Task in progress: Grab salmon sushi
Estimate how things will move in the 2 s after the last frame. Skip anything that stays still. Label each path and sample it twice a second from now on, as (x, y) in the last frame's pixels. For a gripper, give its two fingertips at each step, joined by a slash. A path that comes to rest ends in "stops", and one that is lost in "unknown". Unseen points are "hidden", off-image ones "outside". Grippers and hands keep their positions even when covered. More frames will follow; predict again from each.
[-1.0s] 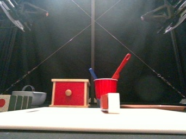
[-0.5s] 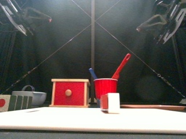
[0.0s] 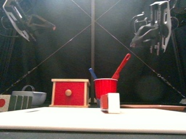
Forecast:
left gripper: (55, 28)/(53, 29) (54, 31)/(53, 32) (52, 34)/(51, 36) (51, 37)/(50, 39) (51, 39)/(49, 41)
right gripper: (132, 45)/(133, 46) (116, 58)/(124, 74) (105, 73)/(122, 88) (99, 84)/(121, 97) (95, 93)/(121, 103)

